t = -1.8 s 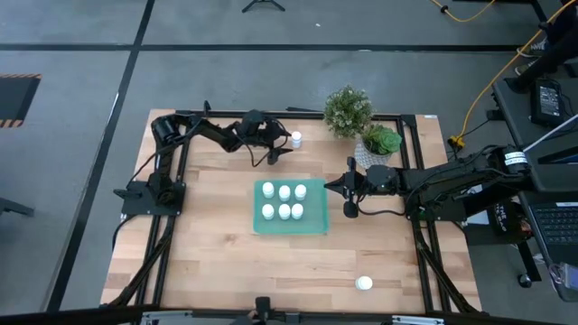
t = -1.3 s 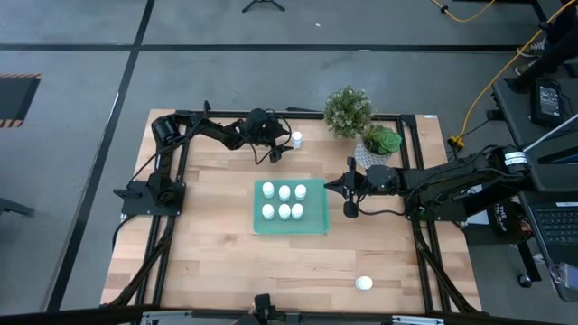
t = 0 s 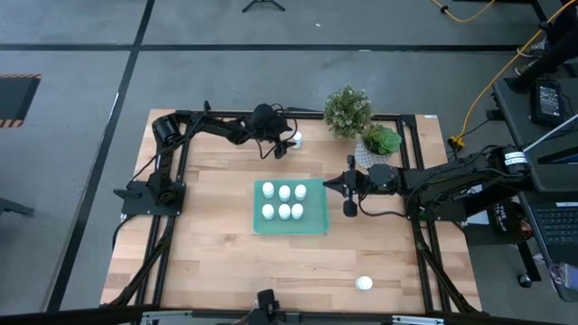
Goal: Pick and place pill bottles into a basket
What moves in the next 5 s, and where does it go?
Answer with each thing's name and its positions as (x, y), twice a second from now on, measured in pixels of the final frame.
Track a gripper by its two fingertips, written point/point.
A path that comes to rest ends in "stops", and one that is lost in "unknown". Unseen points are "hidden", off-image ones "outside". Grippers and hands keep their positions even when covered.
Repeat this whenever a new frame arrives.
white pill bottle: (296, 140) (296, 140) (296, 140) (296, 139) (295, 137) (294, 136) (294, 136) (290, 137) (286, 142) (284, 161) (286, 184)
robot's left gripper: (293, 131)/(296, 144) (295, 132)/(298, 145) (294, 132)/(298, 145) (296, 130)/(300, 143) (298, 130)/(301, 143) (298, 132)/(300, 143) (297, 135)/(299, 142) (292, 137)/(293, 145) (287, 137)/(288, 145) (286, 156)/(285, 166) (288, 182)/(286, 192)

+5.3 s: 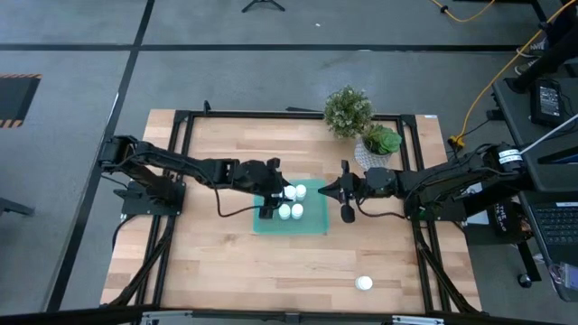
robot's left gripper: (294, 188)/(293, 199) (294, 191)/(293, 202) (295, 196)/(293, 207) (296, 196)/(294, 206) (296, 196)/(294, 206) (296, 196)/(294, 207) (297, 198)/(295, 208) (298, 200)/(295, 210) (298, 200)/(295, 210) (297, 198)/(295, 210) (293, 194)/(289, 209)
robot's right gripper: (319, 192)/(319, 191) (309, 205)/(309, 204) (304, 208)/(304, 197) (301, 212)/(300, 194) (292, 209)/(291, 191) (291, 209)/(291, 192) (292, 209)/(291, 193) (292, 210)/(291, 194) (293, 207)/(293, 198) (293, 206)/(293, 197) (299, 205)/(298, 196)

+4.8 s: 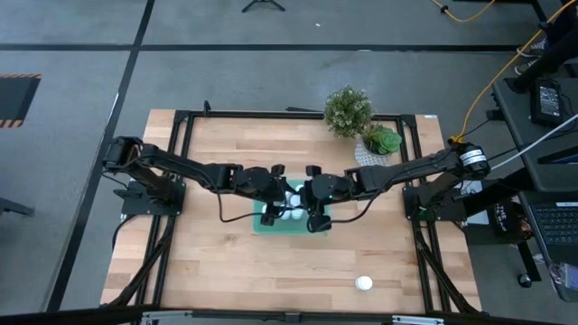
white pill bottle: (295, 200) (300, 194) (306, 188) (312, 186) (315, 187) (314, 189) stops
robot's left gripper: (298, 195)/(295, 209) (275, 185)/(274, 197) (256, 187)/(256, 187) (251, 187)/(251, 187) stops
robot's right gripper: (296, 205)/(296, 196) (300, 201)/(300, 192) (306, 194)/(306, 185) (311, 191)/(312, 182) (315, 189)/(317, 181) (312, 193)/(313, 185) (312, 193)/(314, 185) (312, 194)/(314, 186) (312, 196)/(314, 185) (311, 195)/(314, 183) (318, 191)/(321, 179)

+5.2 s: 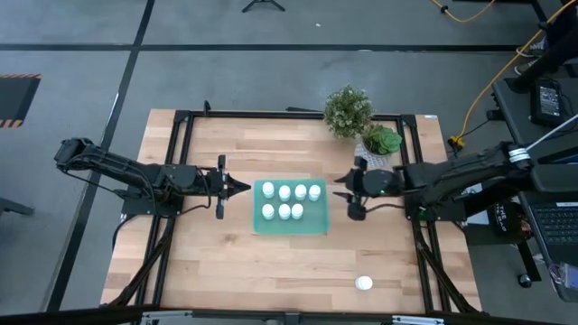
robot's right gripper: (333, 194)/(334, 183) (355, 213)/(355, 212) (373, 238)/(373, 238) (378, 245)/(378, 245) (380, 247)/(380, 247) (380, 247)/(380, 247) (376, 246)/(376, 246) (375, 258)/(375, 258) (377, 273)/(377, 273) (374, 274)/(373, 272) (375, 278)/(369, 266)

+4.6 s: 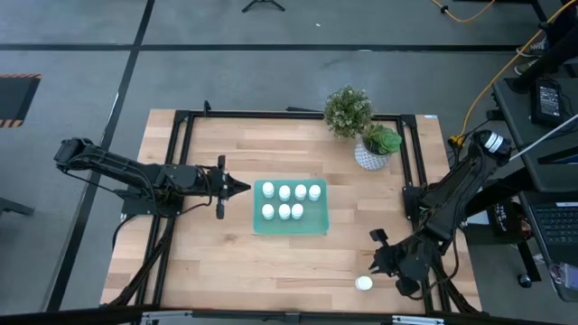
white pill bottle: (363, 283) (363, 283) (363, 283) (364, 283) (369, 288) (370, 292) (374, 295) (382, 296) (393, 298) (398, 298) (389, 296)
robot's right gripper: (373, 274)/(371, 271) (375, 279)/(368, 265) (373, 285)/(363, 266) (372, 297)/(363, 279) (370, 292)/(361, 274) (370, 292)/(361, 275) (371, 295)/(364, 275) (373, 285)/(378, 268) (380, 283)/(393, 273) (390, 294)/(405, 288) (380, 291)/(397, 286)

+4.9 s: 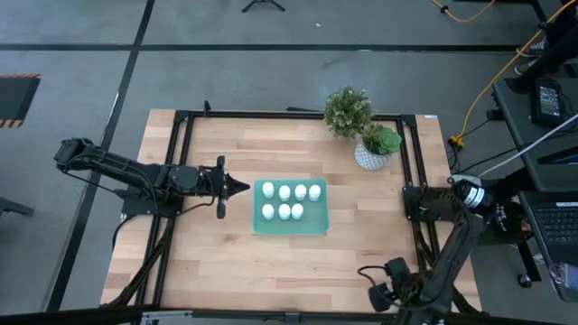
white pill bottle: (391, 296) (382, 296) (373, 296) (371, 296) hidden hidden hidden hidden hidden hidden hidden
robot's right gripper: (386, 288)/(403, 283) (368, 287)/(385, 284) (367, 288)/(384, 285) (367, 284)/(384, 282) (372, 287)/(388, 281) (377, 289)/(392, 280) (376, 287)/(390, 277) (374, 288)/(388, 278) (378, 287)/(388, 279) (380, 288)/(388, 282) (367, 285)/(373, 278)

